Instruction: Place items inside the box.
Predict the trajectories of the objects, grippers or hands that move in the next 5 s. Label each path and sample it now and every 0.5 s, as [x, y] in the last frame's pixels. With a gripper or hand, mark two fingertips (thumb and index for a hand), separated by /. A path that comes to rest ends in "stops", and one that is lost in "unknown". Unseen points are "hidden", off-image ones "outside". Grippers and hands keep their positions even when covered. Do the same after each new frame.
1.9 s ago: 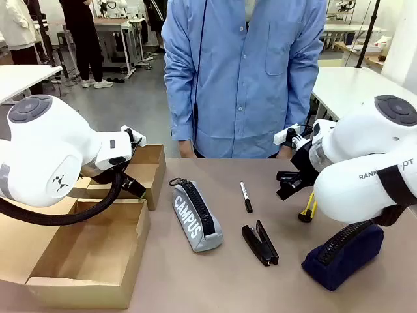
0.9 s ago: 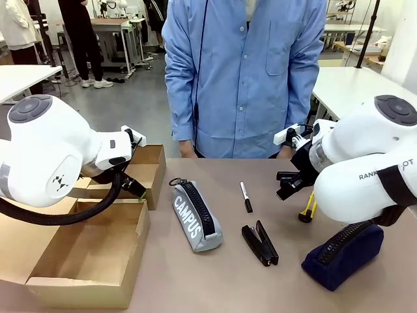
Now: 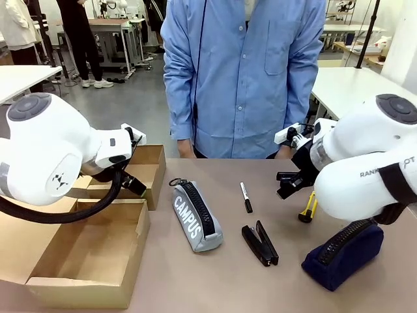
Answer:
black stapler: [261, 243] [261, 243] [261, 243] [261, 243] [261, 243] [261, 243] [261, 243] [261, 243] [251, 197] [197, 130] [150, 156]
hand on the left: [196, 160]/[192, 168] [196, 160]/[192, 168] [196, 160]/[192, 168] [196, 160]/[192, 168] [196, 160]/[192, 168] [196, 160]/[192, 168] [193, 159]/[188, 167] [188, 157]/[183, 165] [192, 148]/[191, 153] [196, 124]/[201, 126] [154, 156]/[146, 157]
hand on the right: [274, 160]/[280, 168] [274, 160]/[279, 168] [274, 160]/[279, 168] [274, 160]/[279, 168] [274, 160]/[279, 168] [271, 157]/[275, 164] [251, 193]/[263, 208] [238, 234]/[252, 254] [242, 187]/[243, 204] [217, 114]/[209, 145] [253, 143]/[253, 159]
robot's left gripper: [143, 195]/[121, 181] [135, 160]/[108, 151] [17, 136]/[13, 151] outside outside stops
robot's right gripper: [301, 180]/[279, 195] [345, 162]/[321, 168] outside outside outside outside outside outside outside outside [375, 196]/[379, 215]

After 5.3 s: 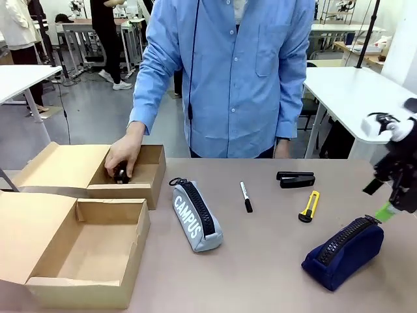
grey CAMPUS pencil case: [197, 216] [197, 216] [197, 216] [197, 216] [197, 216] [194, 210] [179, 179] [165, 149] [153, 147] [142, 166] [141, 170]
navy CAMPUS pencil case: [343, 254] [343, 254] [343, 254] [344, 254] [347, 257] [346, 257] [347, 255] [348, 254] [356, 240] [369, 217] [324, 220]
hand on the left: [130, 176]/[112, 176] [164, 144]/[155, 150] [179, 159]/[174, 166] [179, 160]/[174, 167] [188, 154]/[184, 161] [205, 135]/[201, 141] [187, 129]/[176, 131] [168, 123]/[150, 121] [157, 132]/[137, 131] [151, 151]/[132, 153] [149, 157]/[135, 162]
hand on the right: [274, 160]/[279, 167] [269, 159]/[274, 167] [263, 158]/[268, 166] [262, 160]/[267, 167] [263, 160]/[268, 167] [271, 160]/[276, 168] [272, 161]/[277, 168] [273, 161]/[278, 168] [271, 161]/[276, 168] [268, 161]/[274, 168] [267, 161]/[272, 168]
robot's right gripper: [369, 194]/[377, 216] [336, 184]/[352, 212] [329, 211]/[350, 236] [334, 221]/[358, 246] [341, 239]/[371, 261] [352, 254]/[353, 254] [350, 254]/[353, 256] [348, 257]/[348, 257] [348, 249]/[348, 249] [371, 225]/[371, 225] [367, 227]/[367, 227]

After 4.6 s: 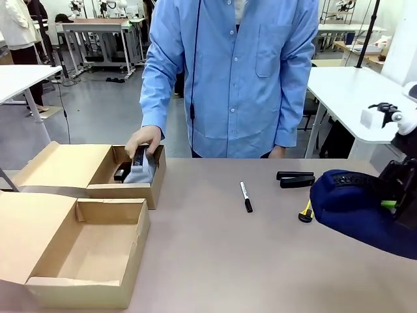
navy CAMPUS pencil case: [371, 213] [313, 221] [225, 230] [174, 220] [115, 207] [43, 190] [54, 211] [61, 223] [64, 224] [73, 232] [80, 236]
hand on the left: [149, 155]/[132, 157] [148, 158]/[136, 164] [154, 150]/[141, 158] outside outside outside outside outside outside outside [206, 121]/[201, 129]
hand on the right: [268, 161]/[273, 168] [267, 161]/[272, 168] outside outside outside [262, 159]/[267, 167] [263, 160]/[268, 167] [263, 160]/[268, 167] outside [244, 199]/[249, 211] outside
robot's right gripper: [371, 220]/[371, 220] [361, 226]/[361, 226] [215, 231]/[215, 231] [157, 229]/[157, 229] [104, 199]/[104, 199] [48, 188]/[48, 188] [52, 206]/[52, 206] [73, 218]/[73, 218] [71, 218]/[71, 218] [80, 226]/[80, 226] [88, 228]/[88, 228]

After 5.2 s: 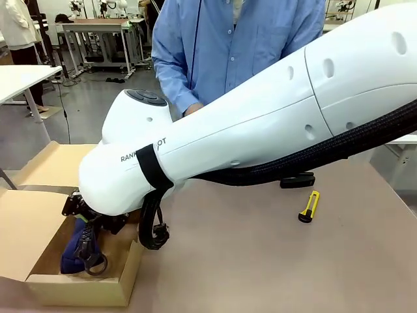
navy CAMPUS pencil case: [83, 238] [96, 246] [97, 243] [108, 244] [114, 245] stops
hand on the left: [206, 121]/[201, 129] [204, 120]/[197, 129] [116, 156]/[104, 158] outside outside outside [188, 122]/[184, 135] outside outside outside outside
robot's right gripper: [91, 232]/[91, 232] [101, 238]/[101, 238] [108, 234]/[100, 231] [123, 239]/[87, 225] [118, 234]/[86, 220] [132, 211]/[95, 190] [191, 186]/[167, 158] [191, 186]/[167, 158] [194, 181]/[173, 148] [192, 190]/[168, 160] [257, 210]/[236, 175]

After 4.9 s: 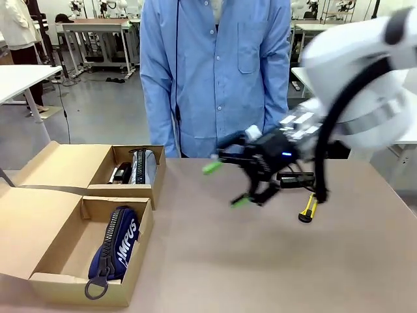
yellow utility knife: [309, 207] [309, 207] [309, 207] [310, 207] [312, 208] [275, 161] [217, 130] [140, 157] [129, 174] stops
hand on the left: outside outside outside outside [192, 168]/[187, 176] [210, 141]/[209, 148] [205, 124]/[200, 131] [140, 155]/[132, 161] [143, 144]/[137, 149] [182, 154]/[177, 161] outside
hand on the right: outside [261, 158]/[266, 164] [261, 155]/[265, 159] [282, 161]/[286, 169] [303, 199]/[312, 211] [273, 158]/[279, 169] [234, 127]/[234, 142] [258, 150]/[261, 159] [268, 160]/[272, 167] [263, 160]/[268, 167] [262, 161]/[267, 168]
robot's right gripper: [231, 205]/[207, 174] [399, 182]/[408, 136] outside outside outside [412, 168]/outside outside outside [386, 164]/[375, 156] [338, 163]/[322, 158] [310, 166]/[303, 177]

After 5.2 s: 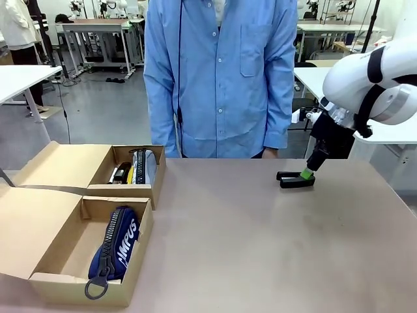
black stapler: [296, 179] [296, 179] [296, 179] [296, 179] [296, 179] [295, 179] [299, 184] [304, 200] [301, 216] [301, 221] [301, 225]
cardboard box with lid: [99, 173] [99, 173] [99, 173] [99, 173] [111, 172] [123, 171] [127, 173] stops
hand on the left: outside outside outside [100, 132]/[100, 143] [126, 135]/[121, 141] [151, 138]/[143, 139] [162, 145]/[154, 142] [163, 148]/[155, 146] [166, 149]/[158, 148] [174, 152]/[167, 151] [183, 155]/[176, 155]
hand on the right: [262, 161]/[267, 168] [259, 160]/[265, 168] [221, 147]/[222, 154] [144, 160]/[139, 168] [146, 166]/[144, 173] [148, 172]/[150, 179] [148, 173]/[151, 181] [147, 170]/[149, 182] [158, 165]/[161, 176] [190, 156]/[192, 165] [221, 148]/[224, 154]
robot's right gripper: [310, 165]/[303, 177] [306, 156]/[301, 171] [300, 170]/[301, 183] [298, 177]/[302, 192] [299, 185]/[299, 186] [300, 180]/[301, 186] [301, 182]/[303, 188] [311, 208]/[311, 210] [310, 213]/[314, 224] [260, 220]/[260, 232] [306, 238]/[303, 244]

